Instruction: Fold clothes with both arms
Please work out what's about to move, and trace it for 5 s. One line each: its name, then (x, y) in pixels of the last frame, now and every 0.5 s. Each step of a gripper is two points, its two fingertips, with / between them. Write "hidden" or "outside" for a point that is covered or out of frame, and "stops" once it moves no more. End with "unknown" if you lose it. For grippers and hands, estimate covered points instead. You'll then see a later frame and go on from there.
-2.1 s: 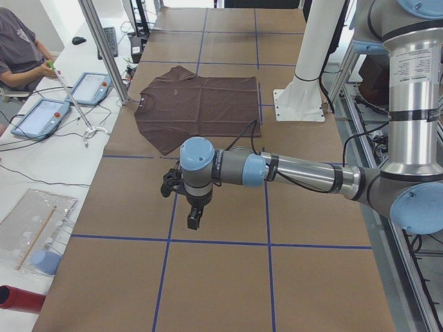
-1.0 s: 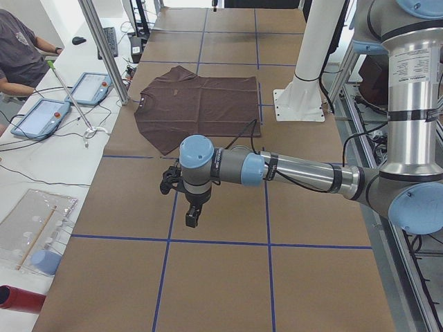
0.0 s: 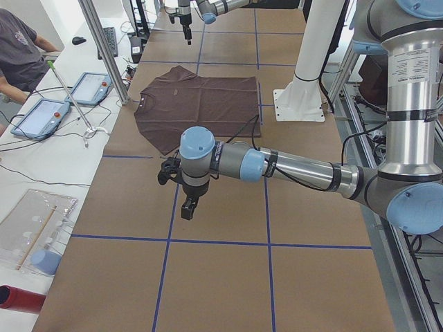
robot's right gripper: (191, 44)/(188, 39) (181, 63)/(183, 58) (178, 68)/(182, 62) (179, 68)/(181, 64) (176, 68)/(177, 66) (177, 69)/(177, 69) (177, 68)/(177, 67) stops

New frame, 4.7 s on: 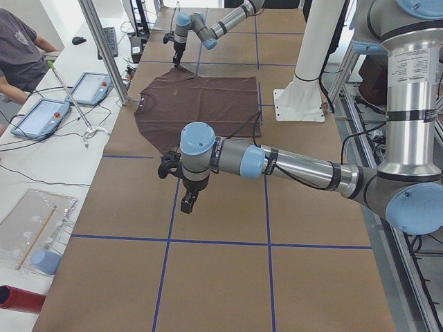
robot's left gripper: (189, 210)/(200, 188) (189, 210)/(199, 188) (188, 209)/(199, 188) (188, 208)/(199, 187) (188, 207)/(199, 186) (188, 206)/(199, 185) (188, 205)/(199, 184) (188, 204)/(199, 183) (189, 192)/(199, 171) (185, 155)/(193, 136) (177, 143)/(181, 127)
robot's right gripper: (177, 67)/(179, 64) (178, 66)/(178, 66) (175, 66)/(175, 66) (176, 73)/(176, 72) (173, 77)/(173, 77) (172, 79)/(172, 79) (171, 79)/(171, 79) (171, 80)/(171, 80) (169, 80)/(173, 76) (183, 59)/(188, 55) (199, 36)/(204, 34)

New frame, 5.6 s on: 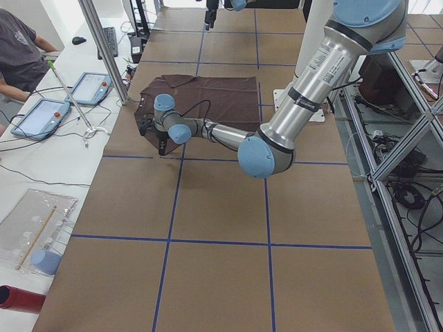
robot's left gripper: (162, 155)/(164, 143) (164, 156)/(165, 149) (163, 150)/(164, 149) (163, 147)/(163, 147) (162, 152)/(163, 147) (163, 155)/(163, 149) (163, 156)/(164, 150) (164, 156)/(164, 151) (164, 156)/(165, 151) (166, 153)/(166, 153) (167, 137)/(167, 137)

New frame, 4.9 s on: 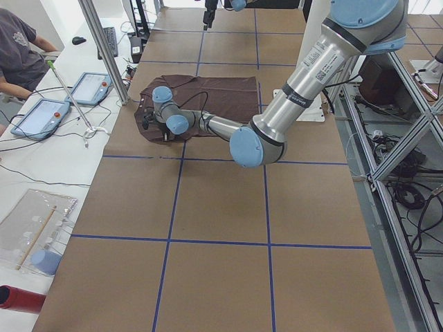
robot's left gripper: (167, 141)/(167, 141) (166, 125)/(166, 124) (167, 121)/(167, 121) (166, 120)/(166, 120) (168, 120)/(167, 117) (177, 109)/(176, 101) (190, 109)/(188, 101) (190, 113)/(188, 104) (191, 114)/(189, 105) stops
robot's right gripper: (206, 31)/(210, 28) (206, 31)/(211, 28) (206, 31)/(211, 28) (206, 31)/(211, 28) (207, 31)/(211, 29) (213, 44)/(219, 41) (233, 67)/(239, 64) (244, 76)/(250, 73) (249, 79)/(253, 75) (252, 80)/(256, 76) (254, 80)/(256, 78)

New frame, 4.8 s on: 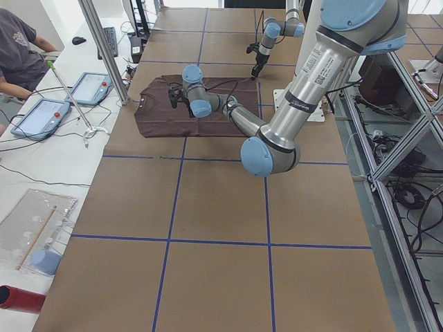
brown T-shirt: (197, 107) (197, 107) (197, 107) (197, 107) (197, 107) (197, 107) (197, 107) (197, 107) (198, 106) (204, 105) (208, 105)
robot's left gripper: (191, 116)/(189, 107) (191, 116)/(189, 107) (203, 119)/(200, 109) (236, 132)/(232, 123) (247, 138)/(243, 130) (254, 139)/(251, 132) (257, 138)/(254, 132) (260, 139)/(257, 134) (260, 135)/(259, 133) (260, 131)/(260, 131) (273, 118)/(273, 118)
robot's right gripper: (253, 80)/(256, 77) (255, 79)/(255, 79) (255, 76)/(255, 76) (255, 76)/(255, 76) (255, 76)/(255, 76) (255, 76)/(255, 76) (255, 76)/(255, 76) (255, 76)/(255, 76) (255, 76)/(255, 76) (256, 75)/(256, 75) (266, 68)/(266, 68)

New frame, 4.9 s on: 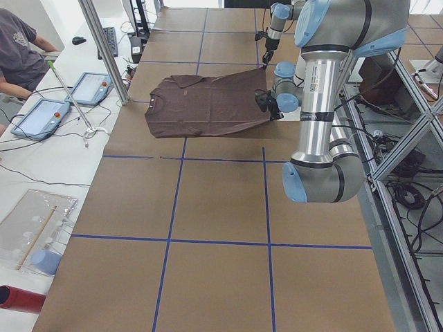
brown T-shirt: (209, 104) (205, 105) (201, 106) (195, 106) (189, 106) (185, 107) stops
robot's left gripper: (271, 120)/(271, 120) (274, 112)/(274, 112) (236, 107)/(236, 107) (192, 115)/(192, 115) (168, 120)/(168, 120) (163, 126)/(163, 126) (161, 128)/(161, 128) (160, 127)/(160, 121) (163, 119)/(163, 112) stops
robot's right gripper: (264, 69)/(265, 69) (261, 63)/(261, 63) (233, 66)/(233, 66) (200, 63)/(200, 63) (182, 63)/(182, 63) (175, 67)/(175, 67) (175, 70)/(175, 69) (173, 70)/(176, 68) (192, 70)/(196, 68) (202, 75)/(207, 72) (205, 78)/(210, 75)

